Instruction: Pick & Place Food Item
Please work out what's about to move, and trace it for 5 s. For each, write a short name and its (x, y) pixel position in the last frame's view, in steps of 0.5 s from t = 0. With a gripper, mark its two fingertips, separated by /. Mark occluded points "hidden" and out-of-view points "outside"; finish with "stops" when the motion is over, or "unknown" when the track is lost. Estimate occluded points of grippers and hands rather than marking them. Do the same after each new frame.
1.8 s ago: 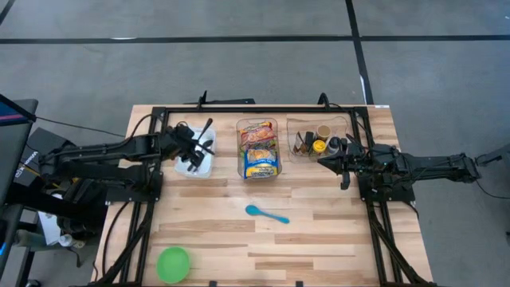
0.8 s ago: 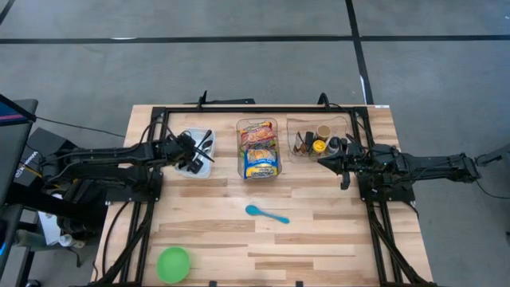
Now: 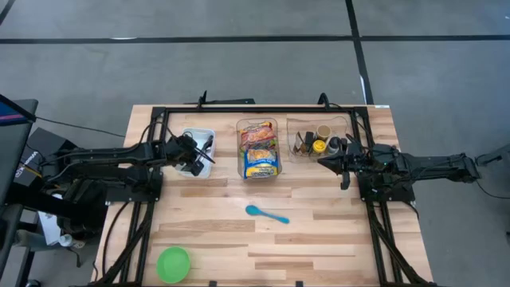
robot's left gripper: (197, 152)/(198, 153) (211, 150)/(211, 151) (202, 147)/(201, 148) (206, 163)/(204, 164) (239, 198)/(239, 200) (263, 211)/(263, 213) (266, 208)/(265, 210) (275, 193)/(275, 195) (290, 202)/(289, 204) (276, 212)/(276, 214) (265, 204)/(264, 206)

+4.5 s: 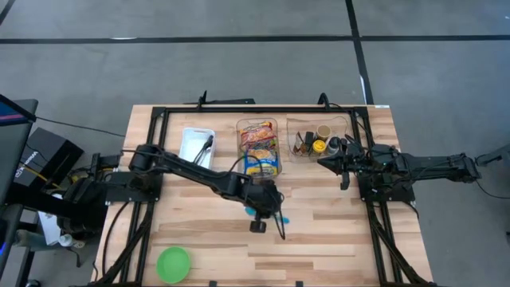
robot's left gripper: (276, 212)/(276, 214) (265, 204)/(264, 206) (266, 203)/(265, 211) (266, 206)/(265, 213) (263, 207)/(262, 214) (264, 207)/(263, 214) (265, 211)/(264, 218) (265, 212)/(264, 216) stops

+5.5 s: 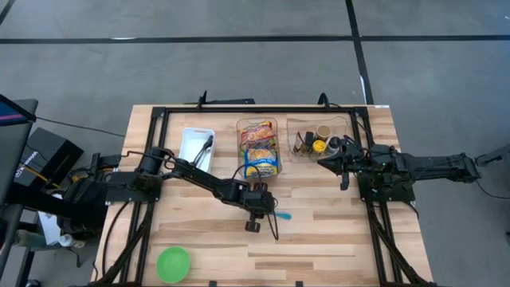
teal spoon: (269, 212) (269, 212) (269, 212) (274, 212) (248, 181) (216, 133) (195, 111) (192, 132) (193, 144) (192, 151) (192, 155)
robot's left gripper: (267, 212)/(267, 213) (267, 212)/(267, 213) (267, 212)/(267, 213) (272, 212)/(272, 213) (260, 187)/(260, 189) (222, 116)/(223, 118) (189, 106)/(191, 107) (192, 131)/(193, 131) (193, 144)/(194, 144) (193, 148)/(195, 148) (193, 150)/(196, 151)

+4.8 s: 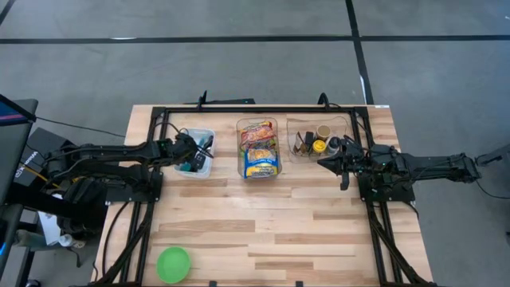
robot's left gripper: (192, 150)/(194, 151) (199, 146)/(201, 147) (214, 127)/(215, 128) (212, 144)/(212, 144) (208, 131)/(208, 131) (204, 132)/(204, 132) (193, 133)/(193, 134) (188, 134)/(188, 134) (194, 142)/(194, 142) (199, 147)/(199, 147) (199, 147)/(199, 147)

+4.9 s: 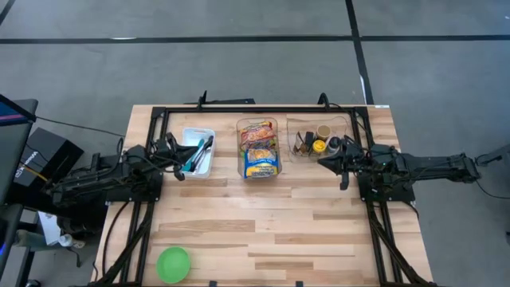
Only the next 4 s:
robot's right gripper: (317, 162)/(317, 162) (333, 152)/(333, 152) (336, 153)/(336, 153) (331, 158)/(331, 158) (319, 169)/(319, 169) stops

